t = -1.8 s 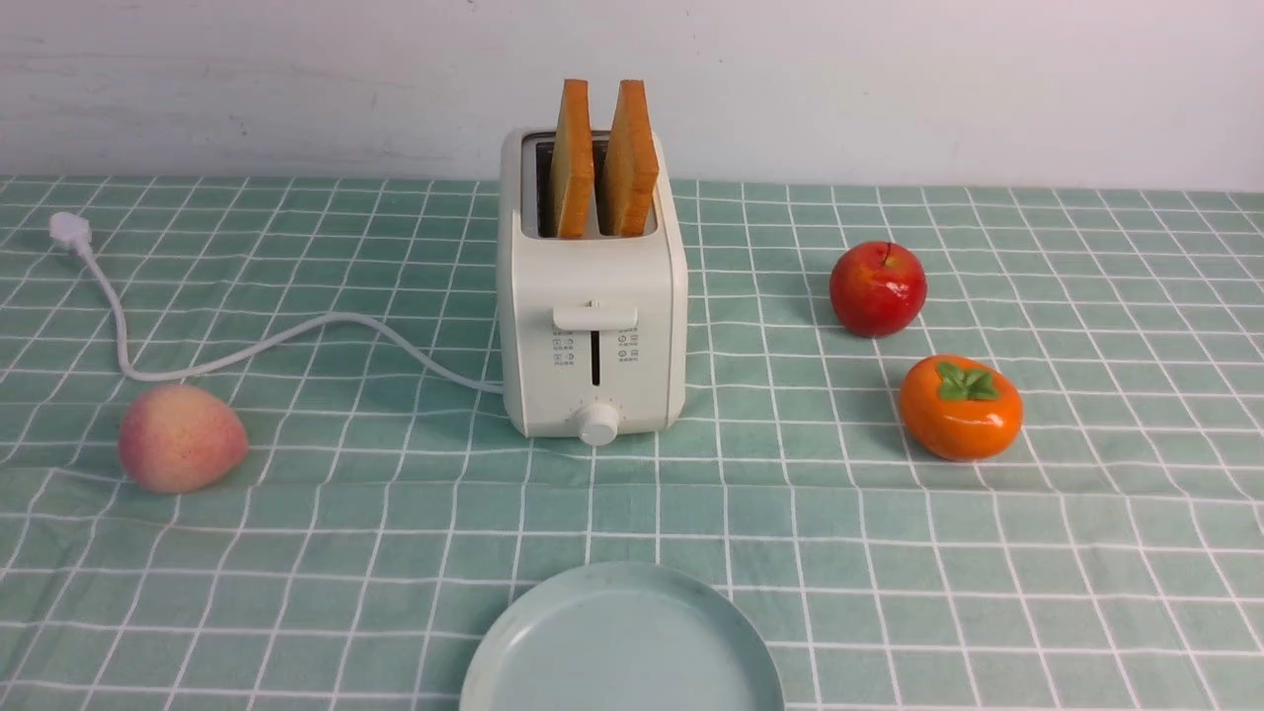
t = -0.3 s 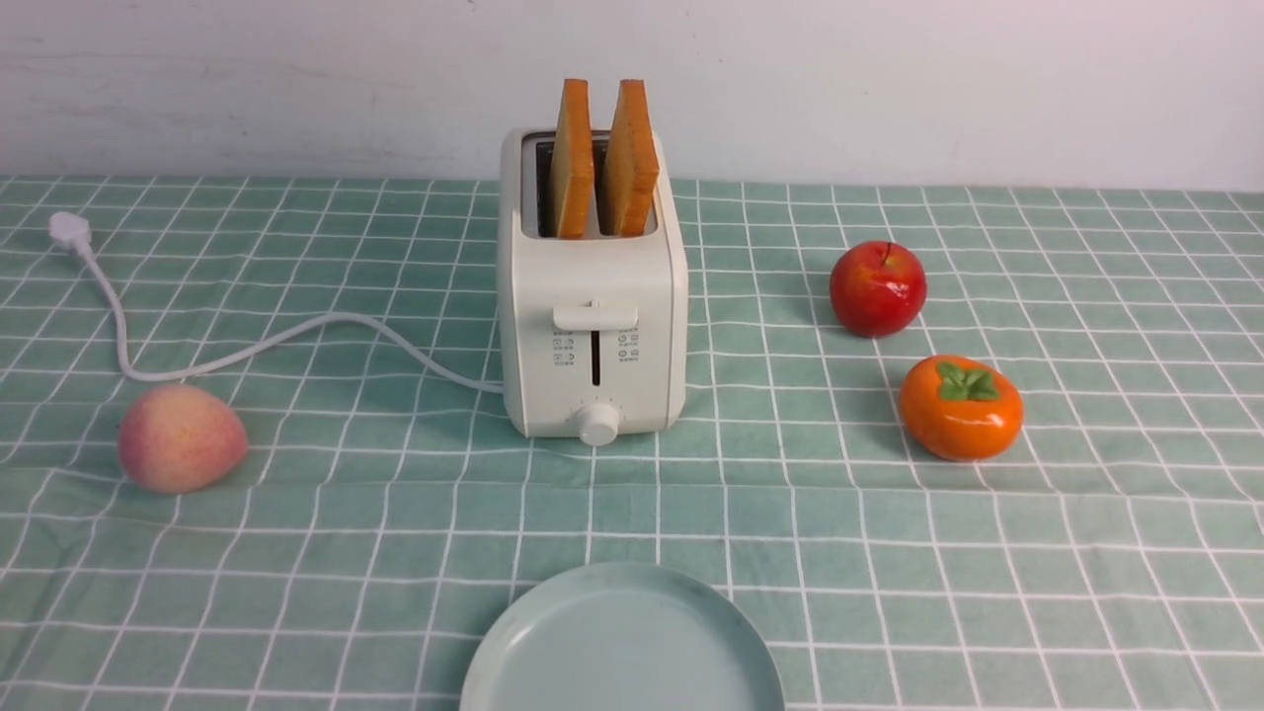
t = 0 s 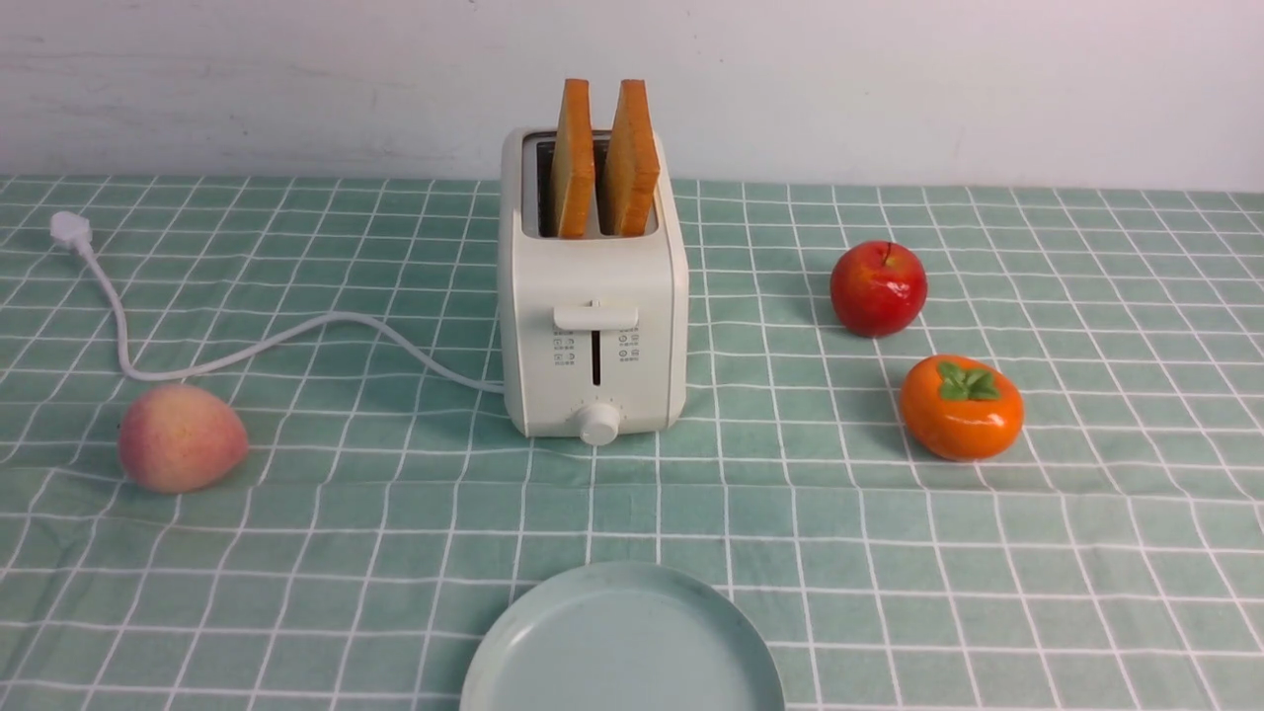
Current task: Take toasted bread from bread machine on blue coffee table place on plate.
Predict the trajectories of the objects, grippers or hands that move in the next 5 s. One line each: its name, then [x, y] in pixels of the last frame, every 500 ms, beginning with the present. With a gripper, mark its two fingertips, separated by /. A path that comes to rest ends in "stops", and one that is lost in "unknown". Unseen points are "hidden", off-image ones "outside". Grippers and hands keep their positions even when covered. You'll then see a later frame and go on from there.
toasted bread slice: [573, 170] [573, 170] [573, 170] [542, 122] [512, 74] [587, 370] [641, 646] [620, 685] [612, 693] stops
toasted bread slice: [630, 168] [630, 168] [630, 168] [630, 168] [630, 168] [630, 168] [630, 168] [630, 168] [630, 168] [630, 168] [645, 300]
robot's left gripper: outside [308, 348]/[308, 348] [522, 164]/[531, 163] [533, 161]/[604, 156] [550, 30]/[566, 29] [549, 299]/[566, 299] [617, 663]/[632, 662] [468, 626]/[522, 633] [308, 481]/[308, 481] [179, 596]/[179, 596] [162, 622]/[162, 622]
robot's right gripper: outside outside outside outside outside outside outside [1160, 514]/[1165, 514] [770, 213]/[794, 210] [606, 174]/[681, 165] [658, 111]/[672, 108]

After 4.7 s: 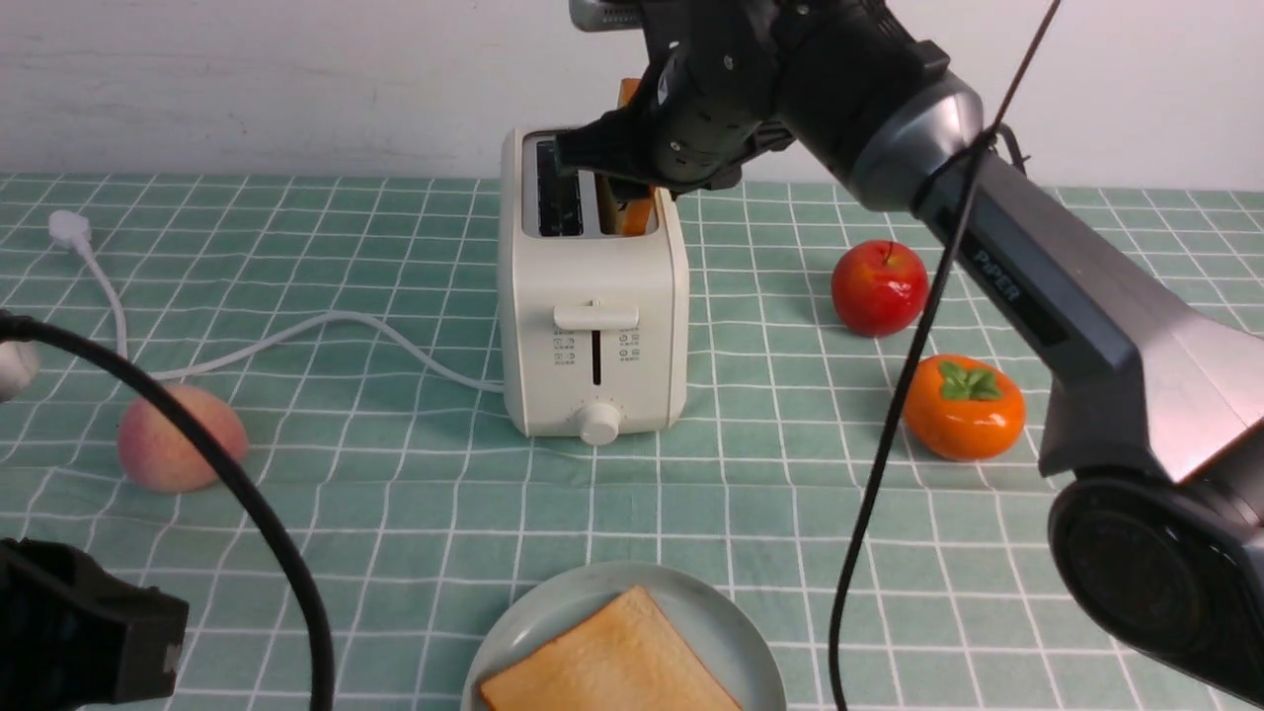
toasted bread slice: [630, 168] [655, 388] [680, 608] [667, 659] [643, 668] stops
robot's left gripper: [162, 623]/[162, 623] [173, 600]/[174, 600] [188, 656]/[188, 656] [196, 666]/[196, 666] [198, 668]/[198, 668] [220, 614]/[221, 614] [248, 608]/[248, 608] [174, 630]/[174, 630] [167, 630]/[167, 630] [23, 709]/[25, 709] outside
robot's right gripper: [621, 187]/[670, 180] outside [795, 473]/[808, 466] [642, 639]/[655, 634] [727, 592]/[778, 556] outside outside outside stops

